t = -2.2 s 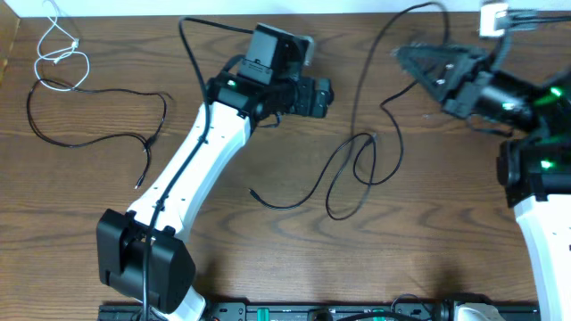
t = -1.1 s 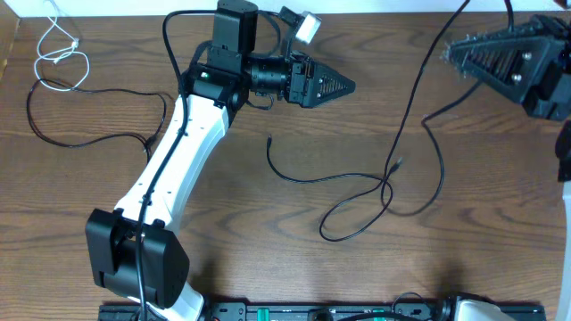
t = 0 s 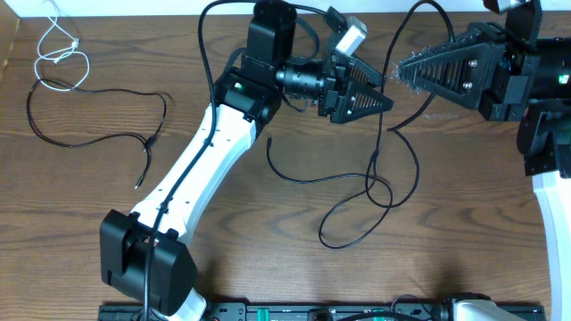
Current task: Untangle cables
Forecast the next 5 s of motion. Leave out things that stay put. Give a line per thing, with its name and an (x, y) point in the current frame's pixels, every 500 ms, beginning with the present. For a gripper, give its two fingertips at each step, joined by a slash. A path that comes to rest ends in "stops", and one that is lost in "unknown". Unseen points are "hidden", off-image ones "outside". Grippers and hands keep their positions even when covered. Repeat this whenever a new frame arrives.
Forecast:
long black cable: (375, 152) (374, 153) (373, 153) (373, 153) (373, 153) (373, 153) (374, 153) (355, 138) (331, 120) (310, 103) (296, 105)
robot's left gripper: (386, 81)/(391, 105) (390, 90)/(392, 101) (384, 85)/(385, 94) (384, 85)/(385, 95) (384, 87)/(385, 95) (391, 89)/(392, 99) (390, 85)/(392, 93) (389, 86)/(390, 87) (310, 11)/(311, 11) outside outside
robot's right gripper: (402, 73)/(402, 73) (401, 73)/(401, 73) (401, 73)/(401, 73) (401, 73)/(401, 73) (401, 73)/(401, 73) (401, 73)/(401, 73) (401, 73)/(401, 73) (402, 72)/(402, 72) (423, 53)/(421, 50) (413, 76)/(407, 65) (401, 94)/(394, 81)

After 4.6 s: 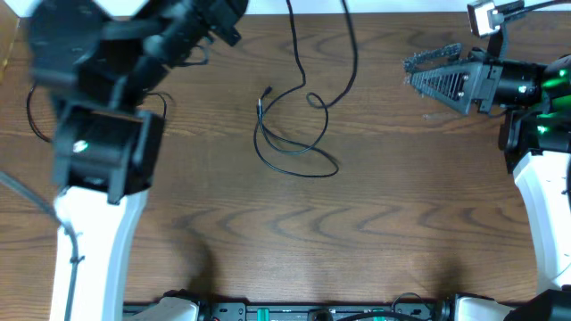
long black cable: (307, 100) (293, 106) (279, 113) (260, 119) (240, 125) (219, 132) (200, 144) (181, 156) (162, 167) (142, 172) (131, 175)
robot's left gripper: outside outside outside outside outside (91, 82)/(92, 81) (44, 139)/(45, 137) (9, 159)/(10, 157) outside outside outside
robot's right gripper: (412, 79)/(406, 66) (390, 100)/(384, 89) (337, 133)/(359, 140) (319, 148)/(352, 145) (325, 149)/(359, 149) (326, 147)/(361, 150) (328, 145)/(363, 149) (330, 144)/(366, 148) (335, 141)/(372, 145) stops

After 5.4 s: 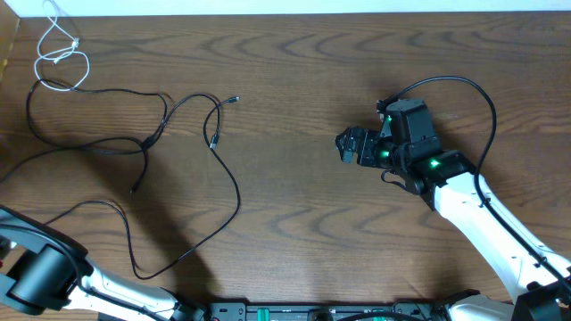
long black cable: (128, 178) (126, 180) (124, 181) (123, 182) (123, 182) (123, 182) (124, 184) (125, 189) (126, 195) (127, 199) (127, 200)
robot's left gripper: outside (34, 134)/(62, 107) (96, 129)/(115, 92) (114, 156)/(132, 120) (116, 163)/(131, 131) (126, 161)/(131, 151) (135, 166)/(136, 164) (121, 186)/(122, 184) (96, 218)/(97, 216) (89, 231)/(103, 206) (89, 205)/(115, 166)
robot's right gripper: (338, 139)/(376, 146) (339, 141)/(376, 147) (342, 152)/(380, 159) (342, 157)/(380, 165) stops

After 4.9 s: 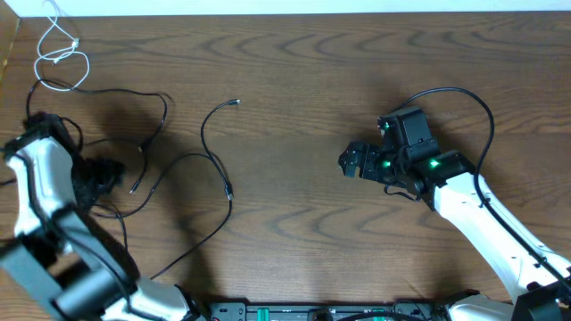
robot's left gripper: (94, 219)/(120, 182) (128, 135)/(151, 113) (193, 113)/(194, 112) (191, 120)/(192, 119) (188, 117)/(214, 106) (196, 163)/(233, 153) (183, 205)/(225, 207) (176, 217)/(226, 224) stops
robot's right gripper: (341, 159)/(379, 168) (340, 157)/(378, 166) (340, 158)/(377, 167) (339, 158)/(377, 167) (340, 159)/(377, 168) (349, 176)/(388, 188) (378, 168)/(421, 172) (402, 182)/(449, 185) (402, 182)/(449, 185) (403, 193)/(450, 197) (410, 189)/(457, 196)

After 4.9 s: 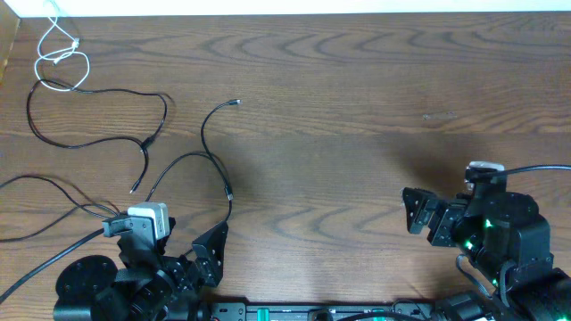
robot's right gripper: (406, 192)/(453, 197) (439, 185)/(486, 200) (454, 201)/(502, 218) (458, 194)/(507, 208) (435, 180)/(486, 182) (428, 176)/(477, 175) stops

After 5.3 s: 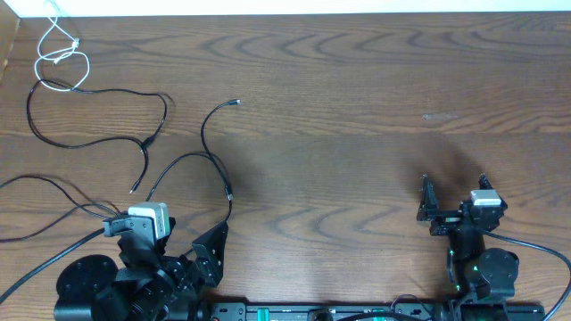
robot's left gripper: (176, 217)/(226, 224) (176, 217)/(226, 224) (177, 228)/(226, 233) (177, 199)/(225, 205) (190, 192)/(235, 204) (193, 186)/(238, 200) (182, 179)/(228, 186) (174, 177)/(219, 180) stops

